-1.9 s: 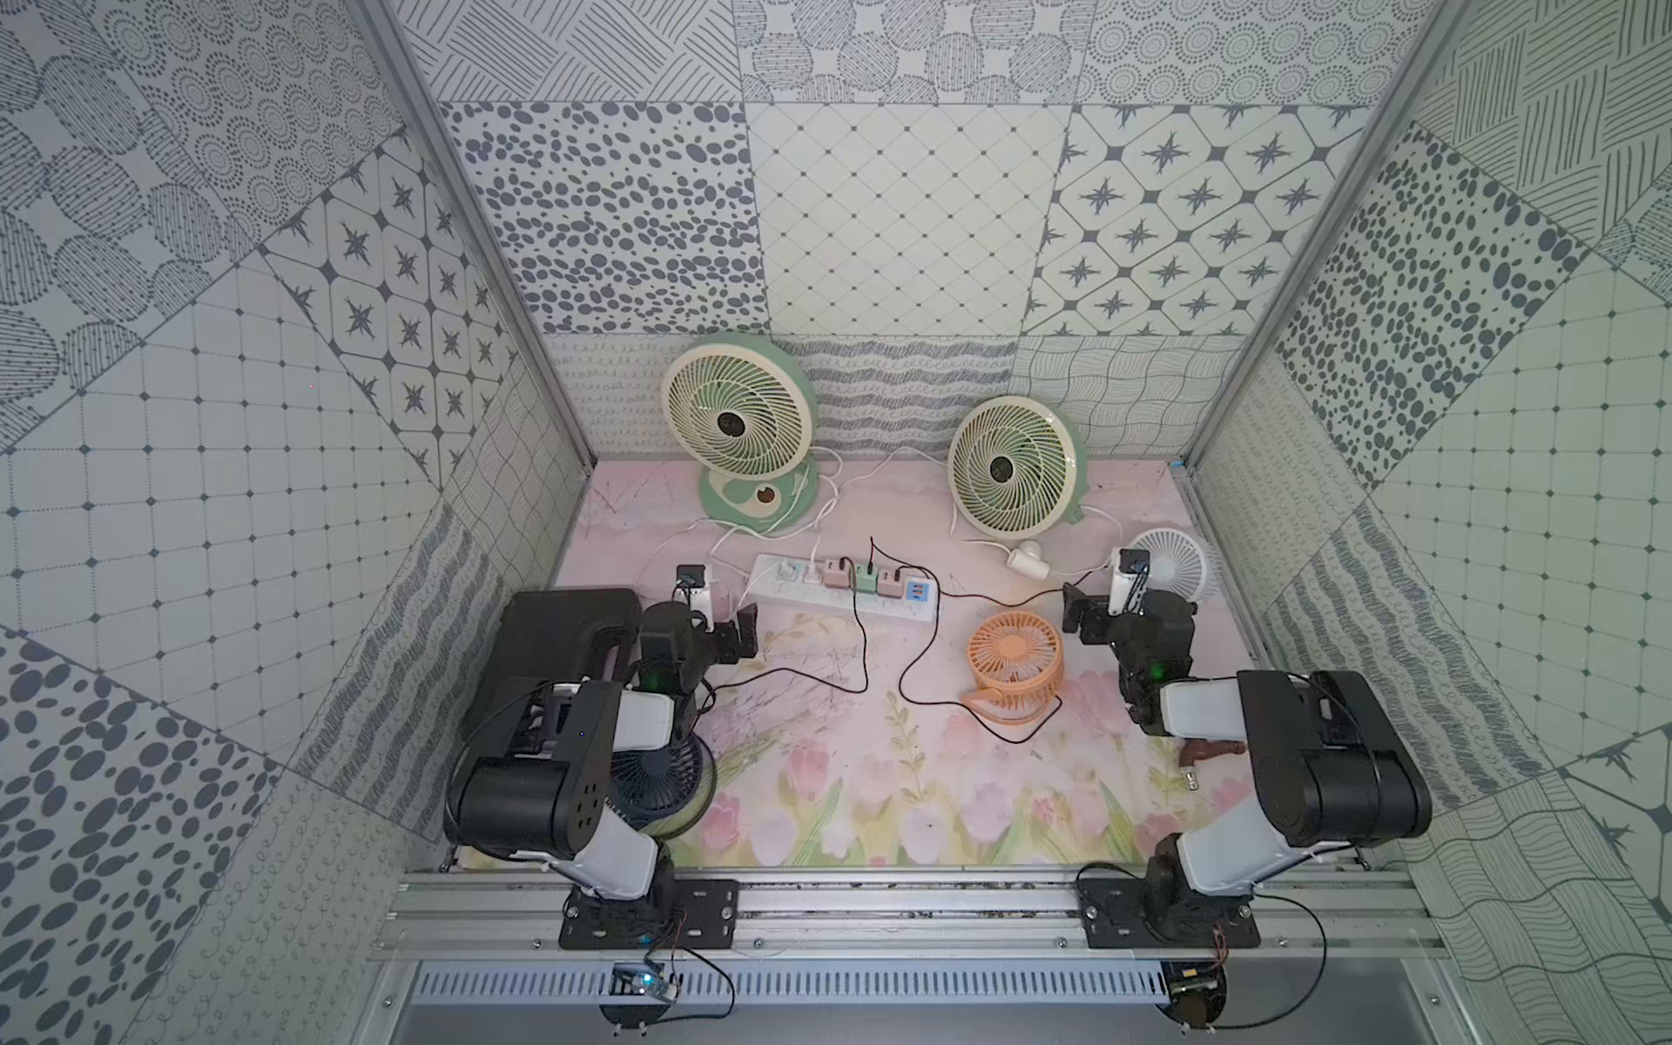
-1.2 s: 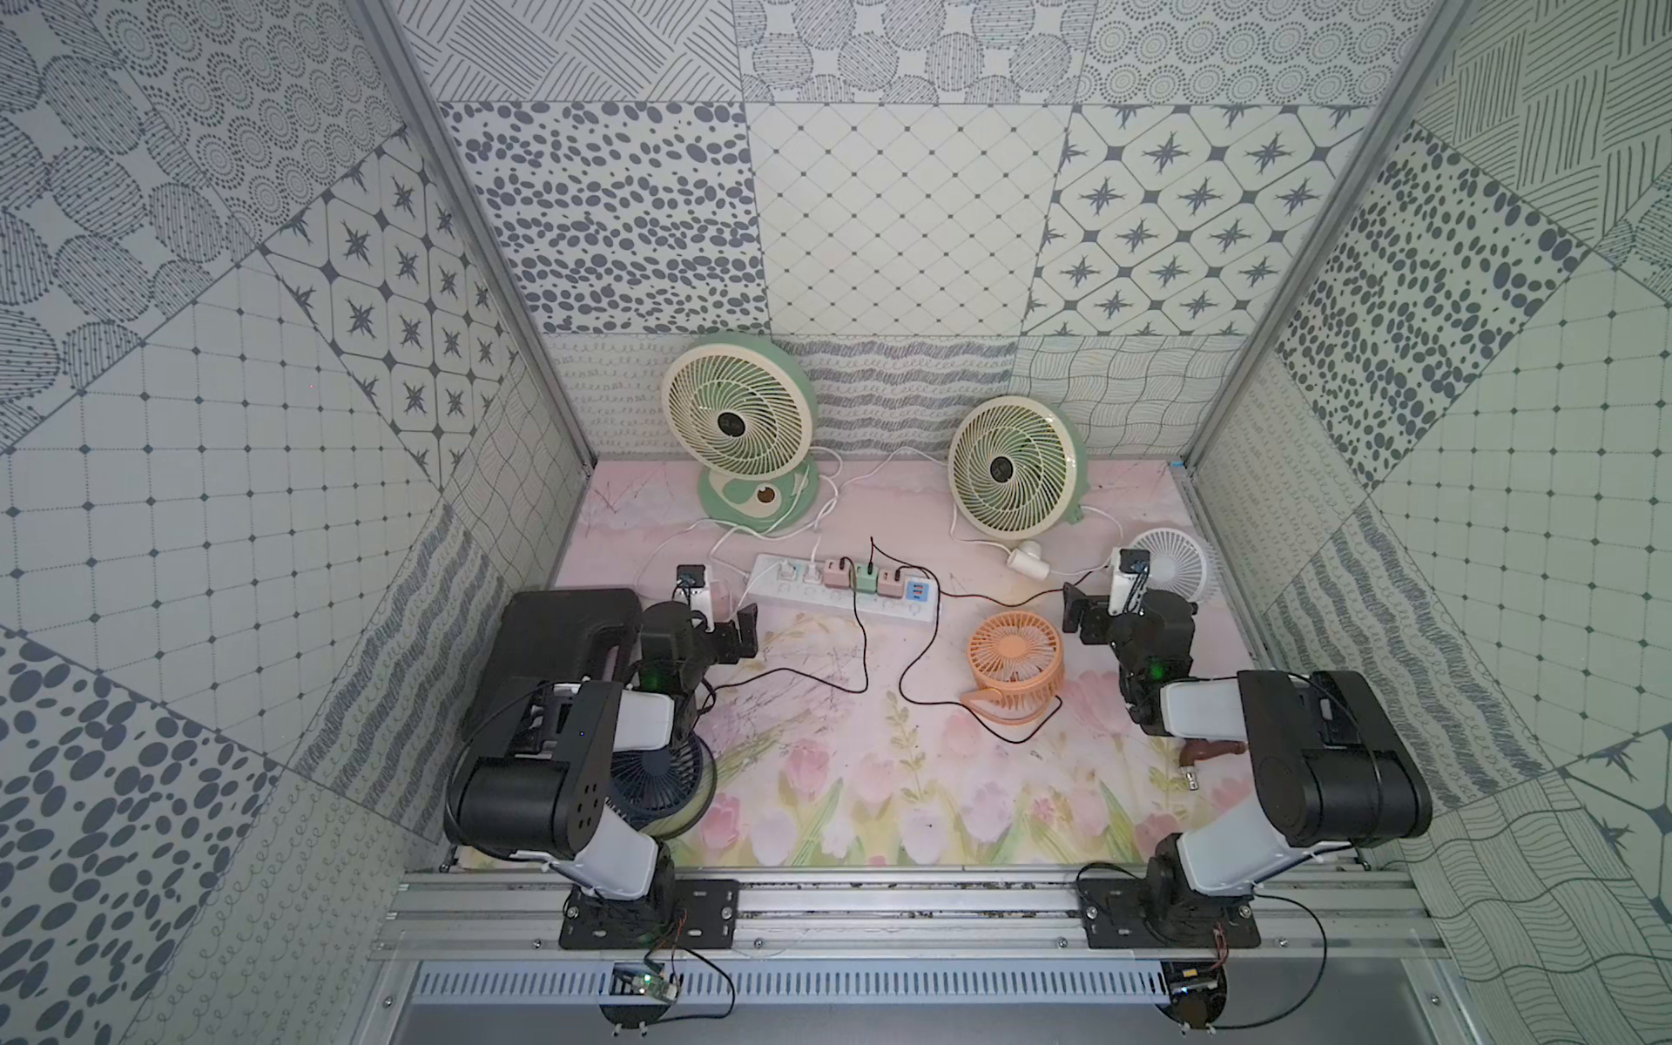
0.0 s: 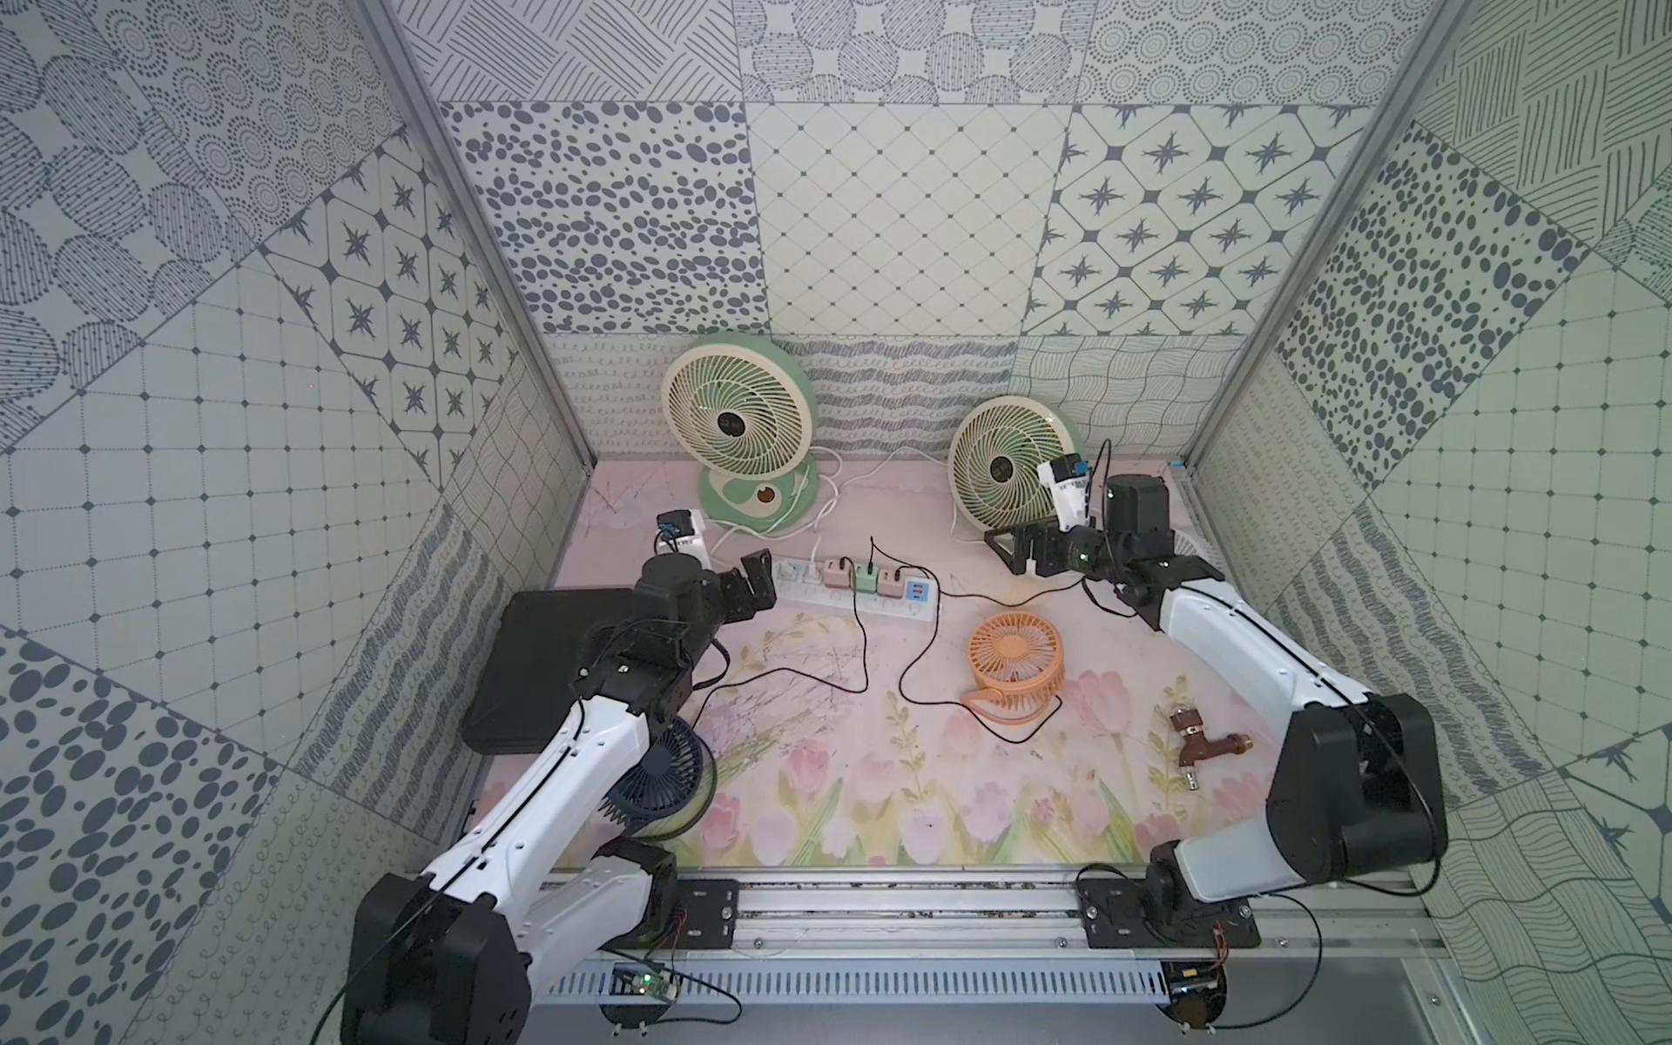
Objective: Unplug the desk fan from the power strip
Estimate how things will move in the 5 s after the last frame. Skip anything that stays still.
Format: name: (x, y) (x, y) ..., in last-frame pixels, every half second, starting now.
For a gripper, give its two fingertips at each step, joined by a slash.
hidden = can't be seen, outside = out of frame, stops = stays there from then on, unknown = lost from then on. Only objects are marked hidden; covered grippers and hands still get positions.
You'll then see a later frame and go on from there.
pink plug of orange fan: (888, 577) (888, 577) (888, 577) (888, 577) (888, 581) (886, 602) (882, 614) stops
left gripper: (765, 554)/(773, 598) (797, 601)/(797, 643) (807, 611)/(802, 648) (807, 617)/(801, 652) (808, 622)/(800, 655) (810, 624)/(802, 651) (812, 618)/(806, 640) (829, 610)/(824, 627) (846, 611)/(841, 624) (861, 615)/(856, 624) (864, 617)/(859, 624)
right gripper: (985, 536)/(1011, 572) (961, 543)/(995, 567) (927, 570)/(959, 583) (919, 580)/(949, 590) (912, 593)/(940, 600) (912, 617)/(936, 623) (912, 626)/(935, 631) (918, 591)/(944, 607) (901, 597)/(926, 620) (880, 613)/(904, 640) (876, 614)/(897, 638)

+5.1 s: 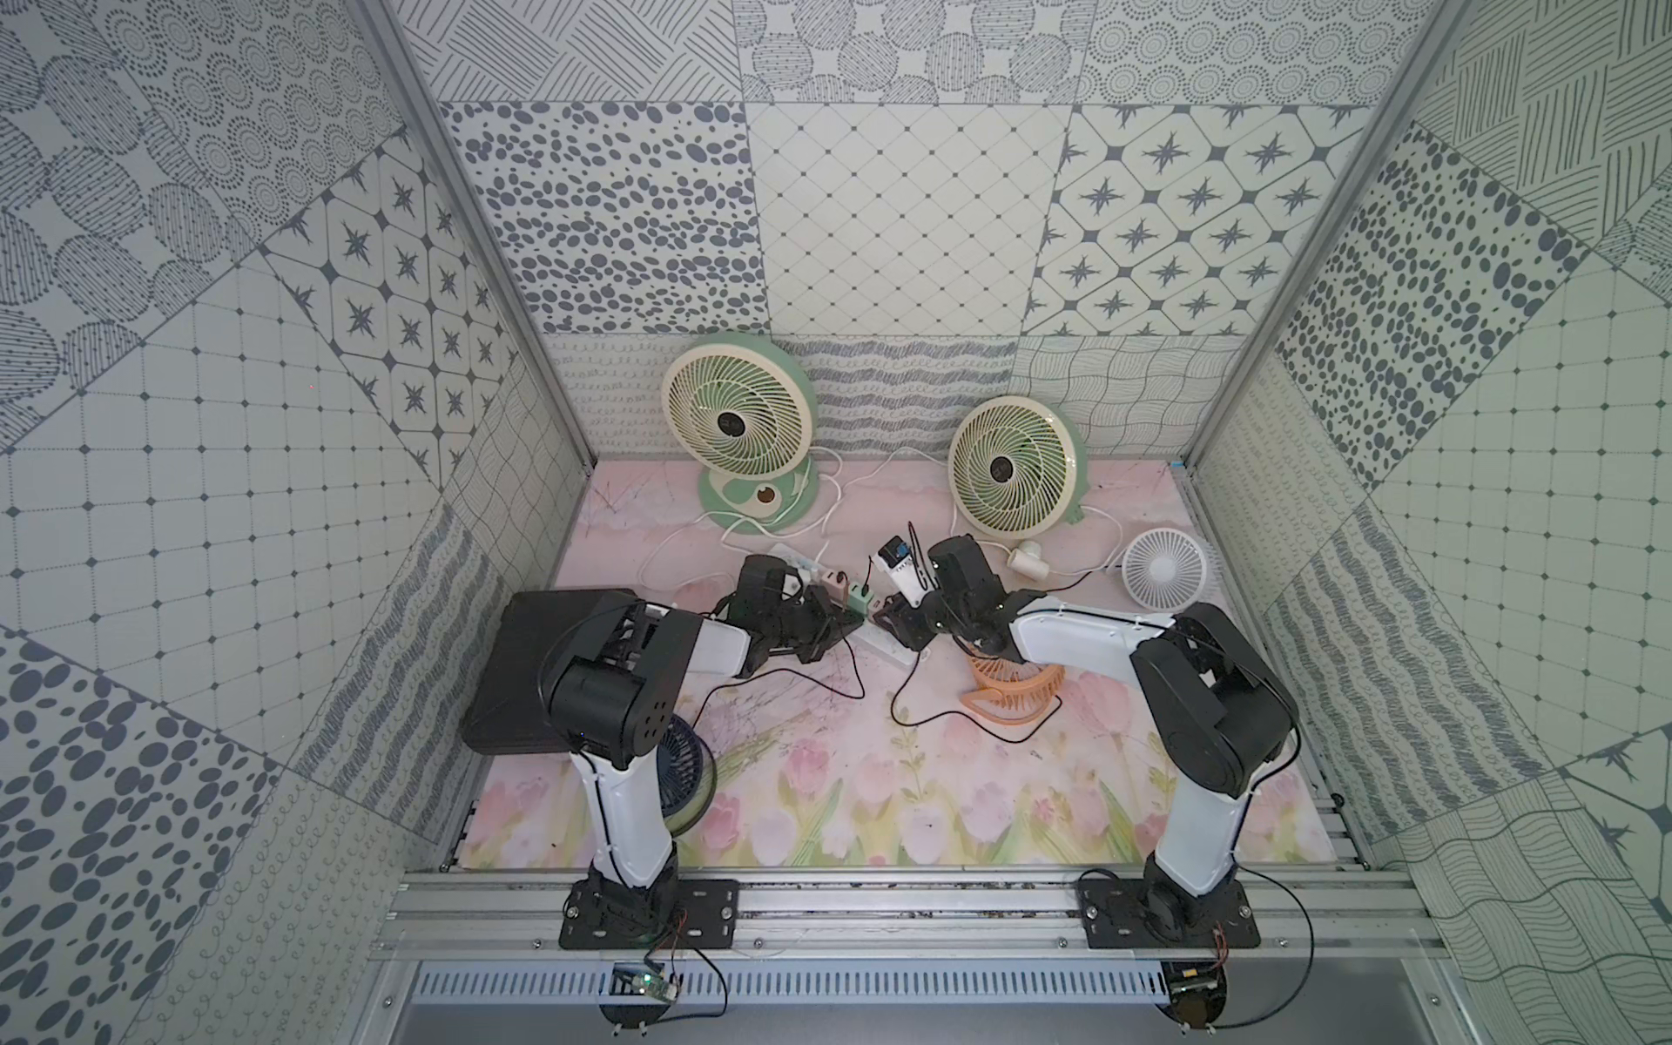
pink plug of orange fan: (880, 617) (880, 617) (880, 617) (880, 617) (880, 617) (880, 617) (880, 617) (880, 617) (878, 617) (907, 603) (891, 698)
right gripper: (875, 614)/(896, 637) (875, 611)/(891, 630) (875, 611)/(888, 628) (875, 611)/(885, 627) (875, 611)/(883, 627) (875, 612)/(883, 627) (873, 614)/(881, 627) (871, 614)/(879, 627) (867, 614)/(875, 627) (896, 598)/(907, 611) (883, 687)/(891, 703)

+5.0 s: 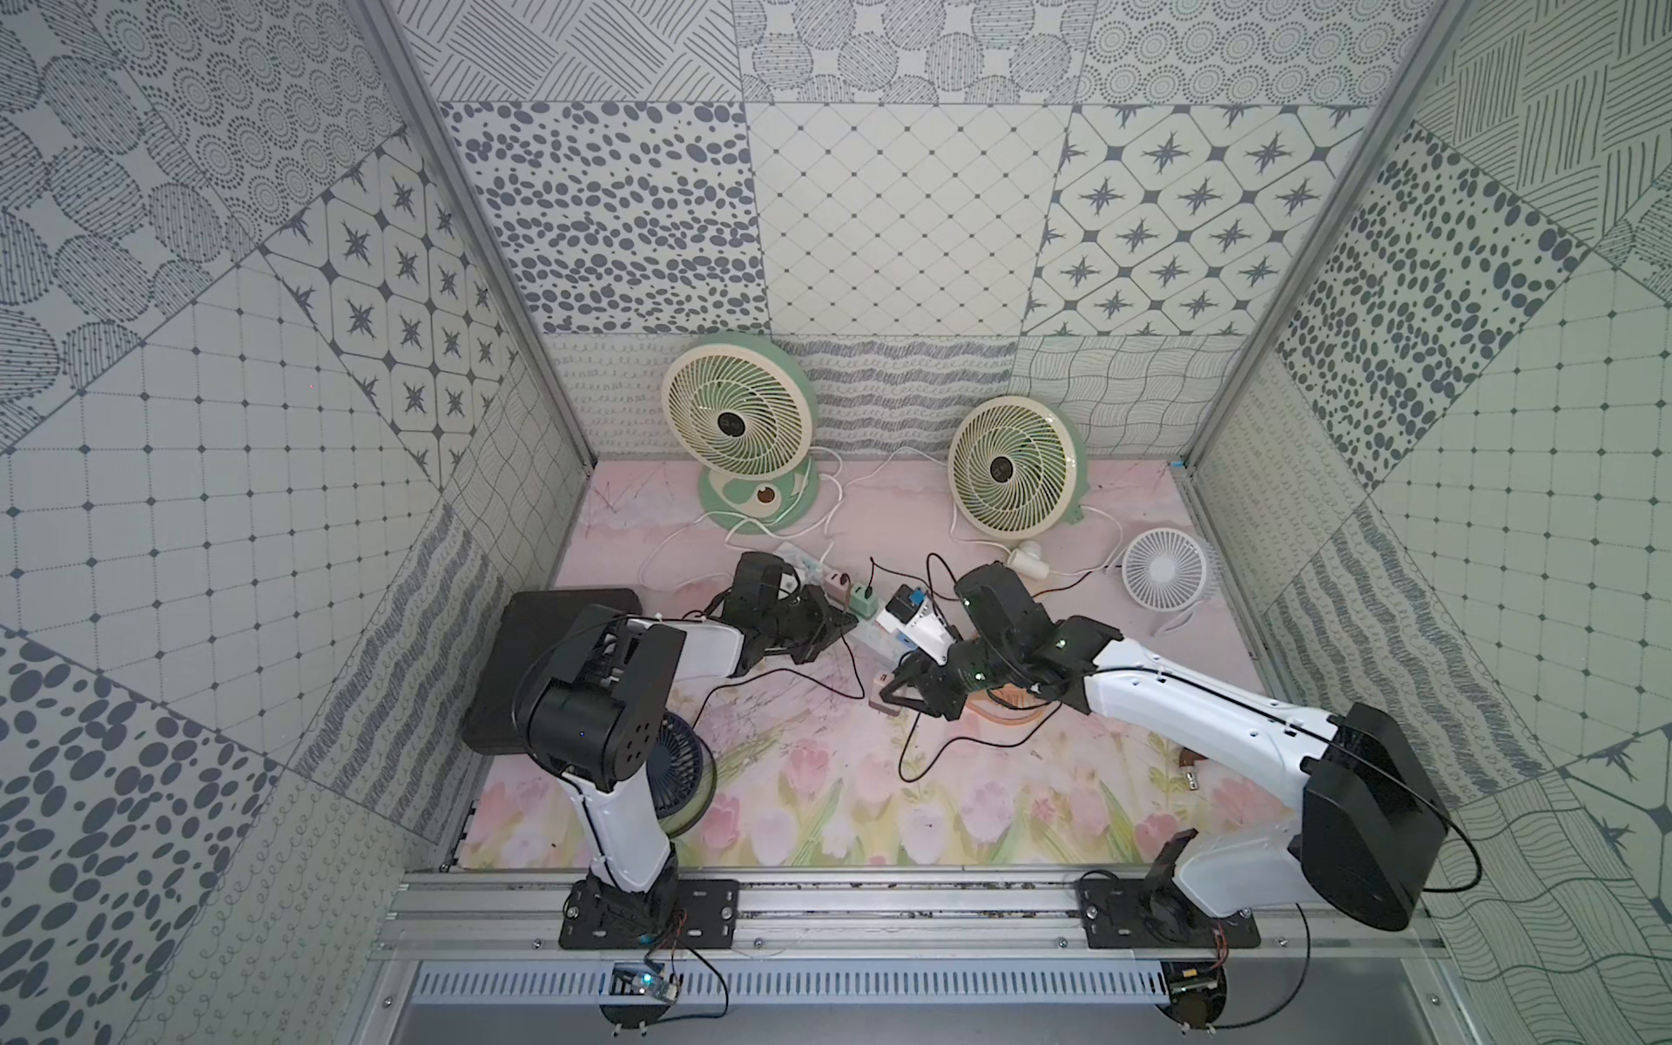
pink plug of orange fan: (891, 698) (884, 733) stops
right gripper: (883, 687)/(891, 703) (877, 723)/(884, 739) (875, 731)/(884, 747) (881, 697)/(893, 714) (887, 663)/(902, 681) (873, 631)/(891, 650) (854, 601)/(875, 619) (852, 601)/(867, 617) stops

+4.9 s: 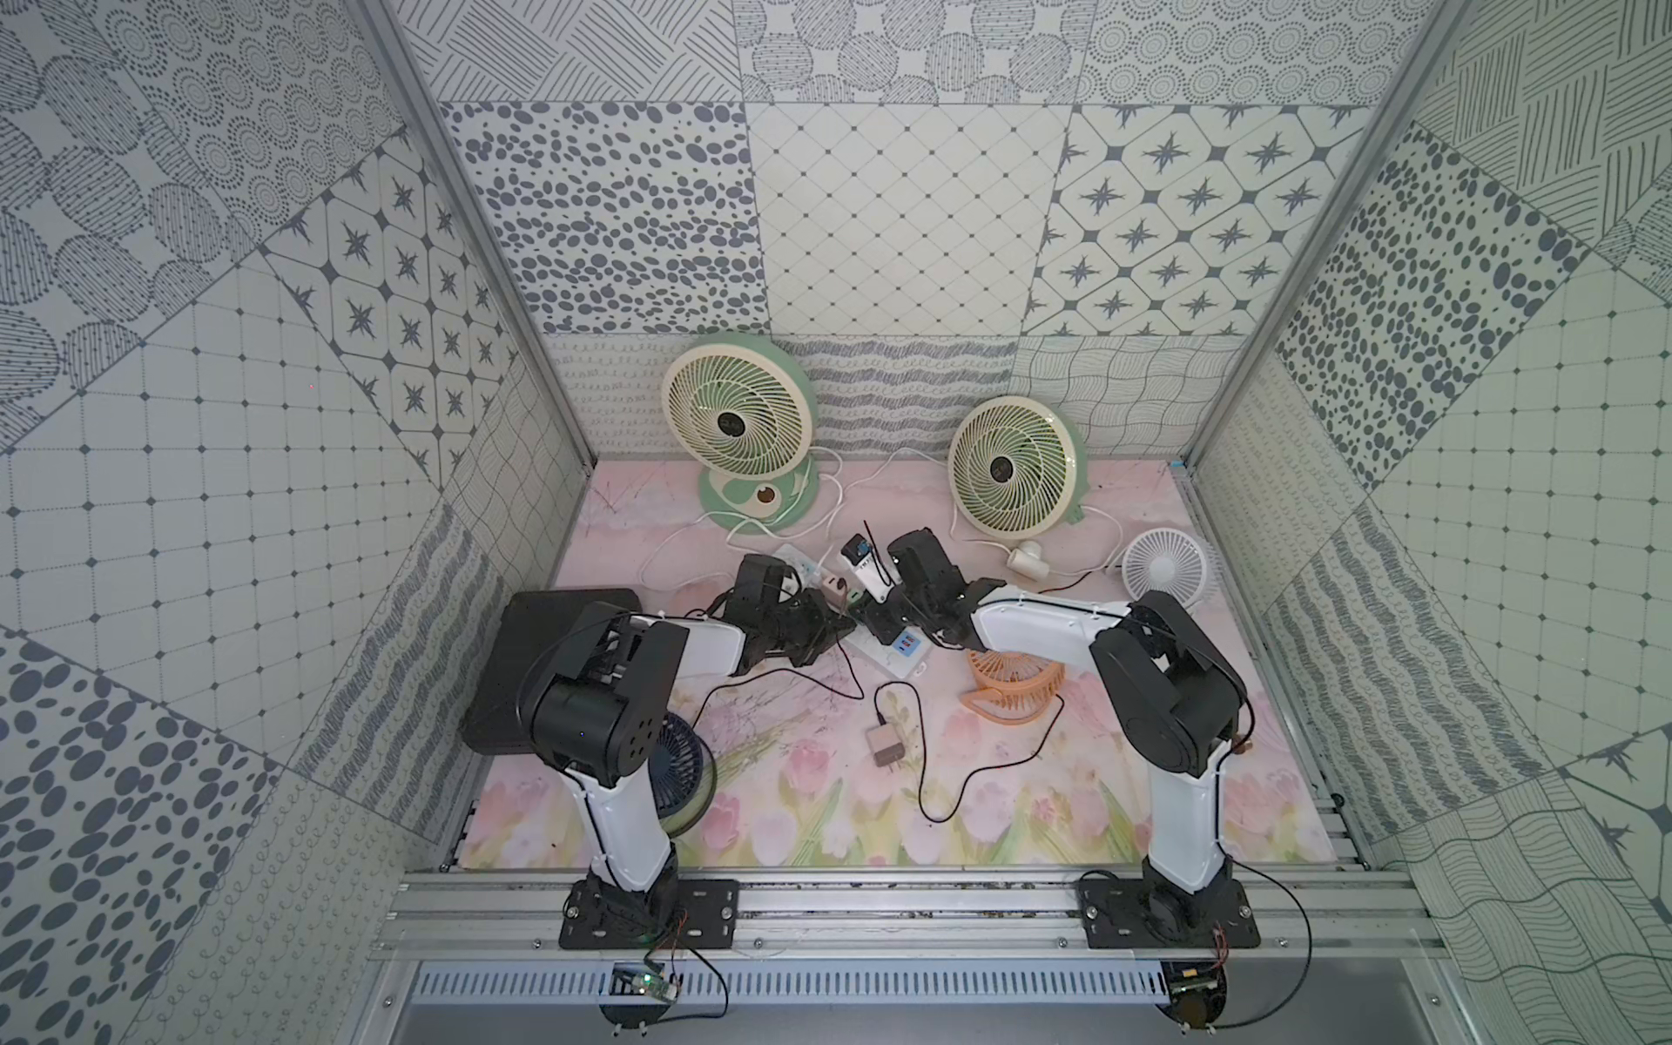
green plug adapter: (860, 609) (860, 609) (860, 606) (862, 598) (898, 592) (933, 586) (940, 587) (945, 582) (946, 580) hidden hidden
right gripper: (849, 606)/(860, 619) (849, 606)/(860, 619) (849, 603)/(860, 617) (852, 596)/(862, 609) (889, 586)/(899, 602) (925, 577)/(936, 594) (931, 577)/(945, 595) (934, 559)/(952, 581) (875, 581)/(895, 602) (846, 592)/(866, 611) (833, 595)/(851, 613)

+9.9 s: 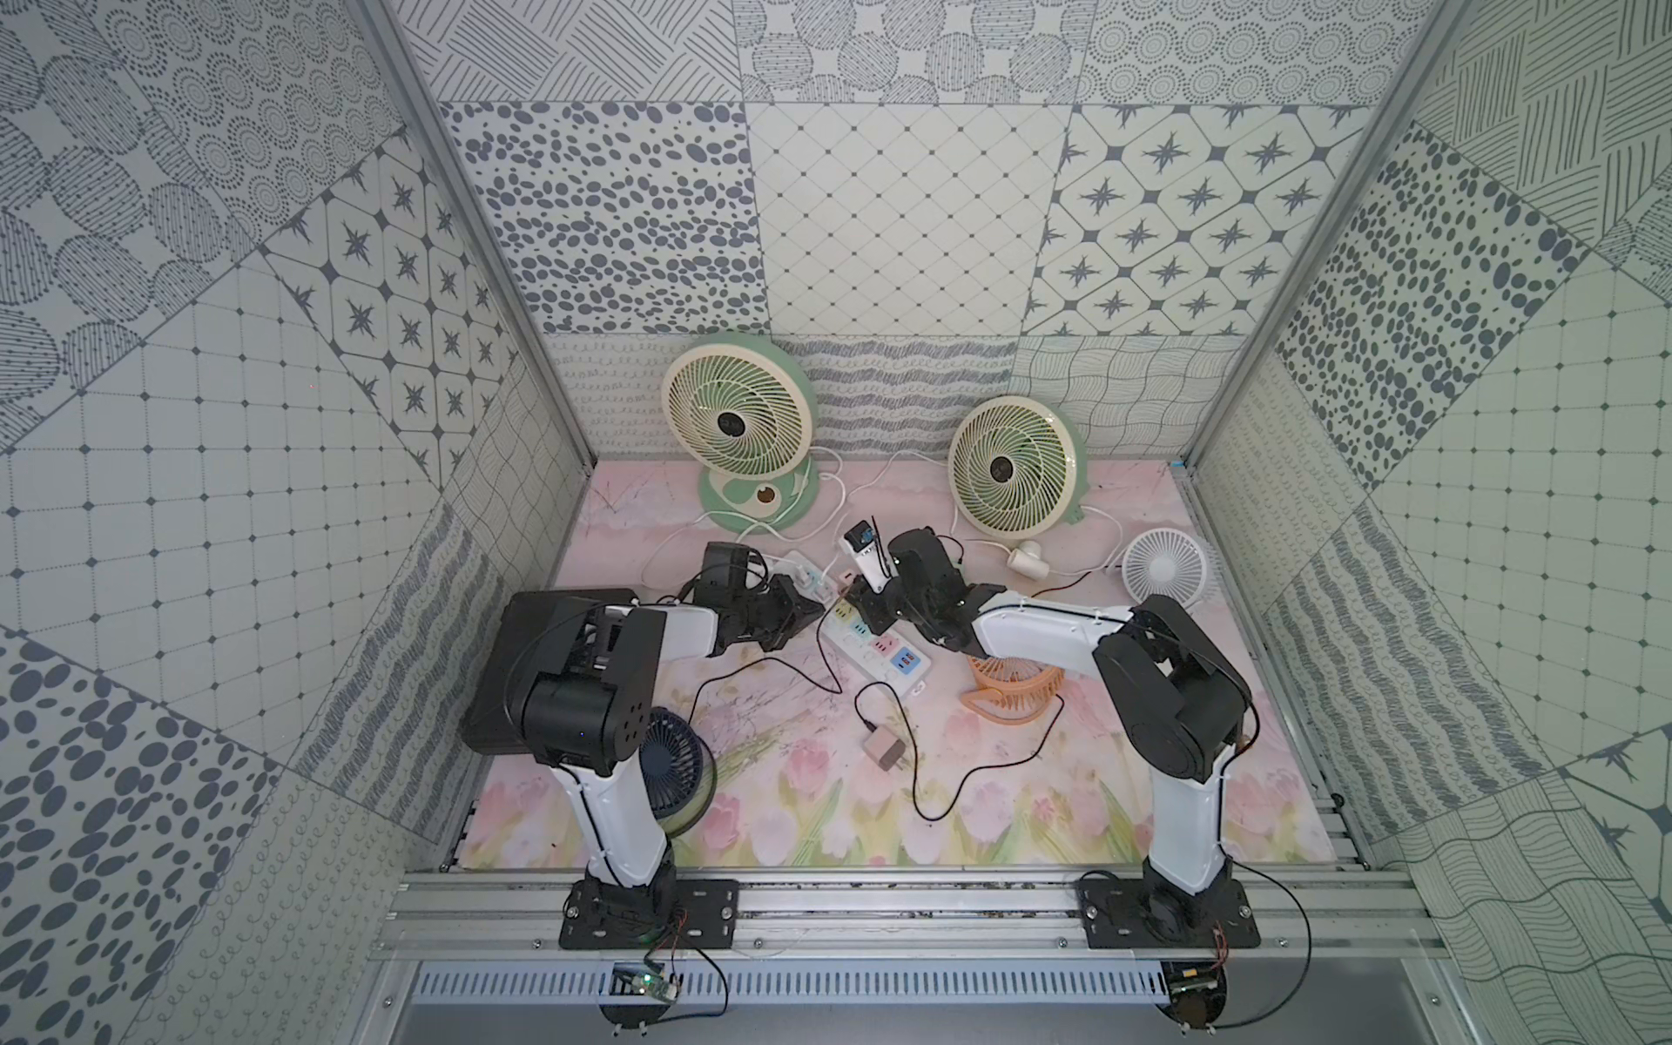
pink plug of dark blue fan: (849, 593) (852, 598) (815, 669) (802, 687) stops
left gripper: (823, 603)/(818, 614) (815, 598)/(810, 609) (797, 585)/(792, 598) (789, 590)/(784, 603) (789, 593)/(784, 606) (791, 599)/(786, 612) (794, 605)/(788, 616) (797, 603)/(792, 614) (797, 598)/(792, 611) (805, 593)/(800, 606) (811, 590)/(806, 603)
right gripper: (841, 590)/(852, 603) (844, 593)/(854, 606) (807, 666)/(812, 682) (794, 684)/(802, 700) (794, 687)/(806, 702) (813, 629)/(828, 644) (816, 589)/(831, 605) stops

